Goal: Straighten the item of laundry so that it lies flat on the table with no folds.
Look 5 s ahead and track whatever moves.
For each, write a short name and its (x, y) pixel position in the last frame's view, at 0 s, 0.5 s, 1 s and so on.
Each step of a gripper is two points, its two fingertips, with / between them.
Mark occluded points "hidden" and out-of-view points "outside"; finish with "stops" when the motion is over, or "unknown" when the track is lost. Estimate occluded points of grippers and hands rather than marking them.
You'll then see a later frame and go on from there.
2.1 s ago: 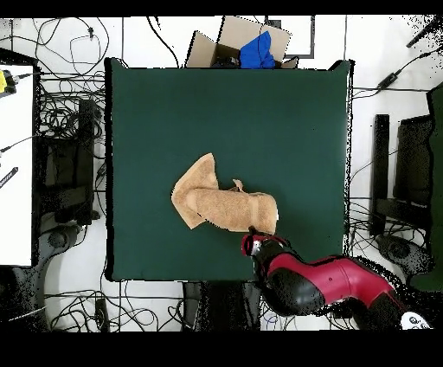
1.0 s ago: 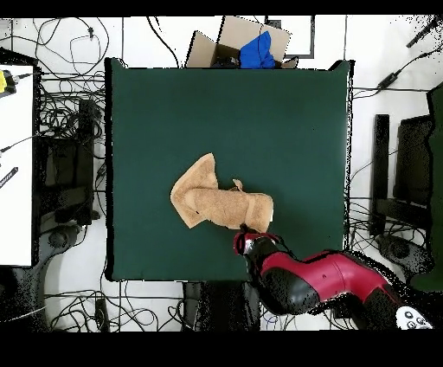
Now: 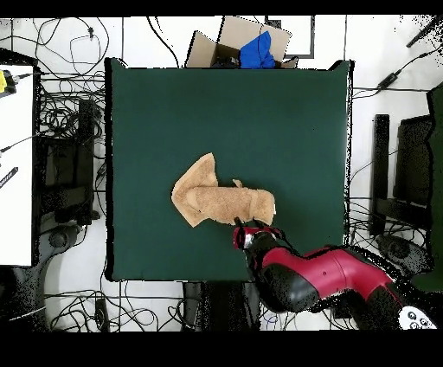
gripper: (239, 218)/(252, 218) (229, 211)/(243, 211) (227, 211)/(242, 213) (228, 225)/(242, 226) (212, 231)/(226, 230) (207, 228)/(221, 227) (228, 224)/(242, 225) (235, 220)/(248, 222) (237, 215)/(250, 218) (240, 206)/(253, 211) (239, 196)/(251, 201)

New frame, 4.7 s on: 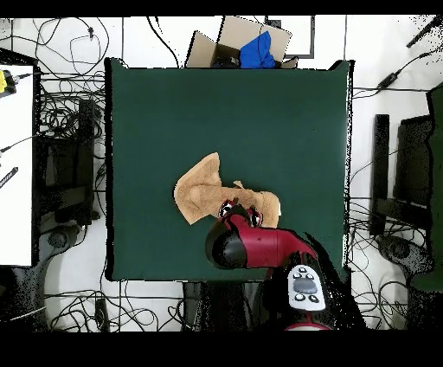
gripper: (239, 199)/(251, 204) (238, 195)/(250, 201) (241, 198)/(252, 205) (238, 194)/(249, 201) (240, 191)/(252, 199) (241, 196)/(252, 204) (235, 195)/(246, 203) (231, 190)/(242, 198) (232, 189)/(242, 198) (232, 190)/(243, 198) (237, 200)/(247, 209)

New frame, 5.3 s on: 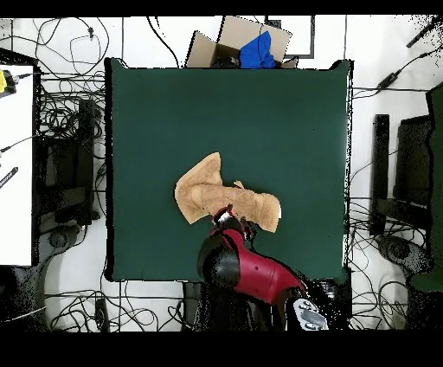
gripper: (233, 207)/(243, 215) (214, 204)/(225, 212) (218, 197)/(229, 205) (230, 197)/(240, 205) (244, 206)/(254, 215) (245, 212)/(255, 221) (237, 216)/(248, 223) (236, 215)/(247, 222) (238, 215)/(249, 222) (241, 219)/(252, 226) (243, 220)/(254, 226)

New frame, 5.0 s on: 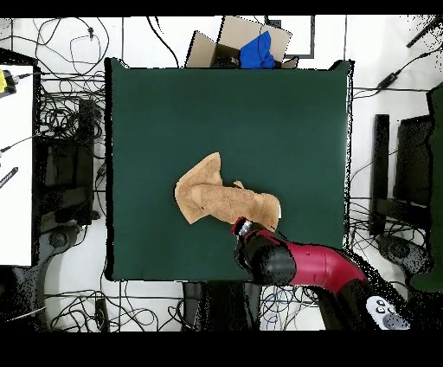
gripper: (243, 219)/(255, 226) (247, 212)/(260, 217) (256, 203)/(269, 208) (260, 201)/(273, 206) (261, 201)/(272, 207) (248, 205)/(258, 210) (226, 214)/(237, 218) (230, 226)/(242, 229) (243, 226)/(256, 229) (248, 224)/(261, 227) (239, 205)/(254, 207)

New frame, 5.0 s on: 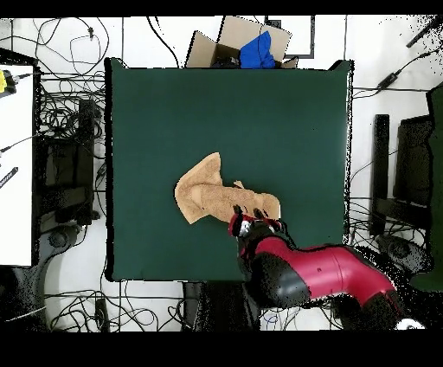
gripper: (240, 206)/(255, 208) (234, 202)/(249, 203) (240, 207)/(255, 210) (244, 215)/(259, 218) (252, 215)/(267, 219) (259, 211)/(273, 215) (259, 208)/(273, 212) (253, 208)/(266, 211) (250, 209)/(263, 212) (255, 213)/(268, 216) (260, 219)/(272, 223)

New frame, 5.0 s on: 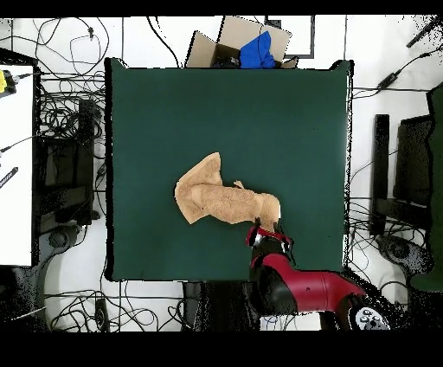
gripper: (260, 219)/(272, 223) (263, 218)/(275, 221) (266, 205)/(278, 208) (254, 201)/(266, 203) (246, 203)/(258, 206) (248, 204)/(259, 206) (249, 202)/(261, 205) (248, 206)/(260, 209) (253, 214)/(265, 218) (260, 216)/(273, 219) (269, 213)/(281, 217)

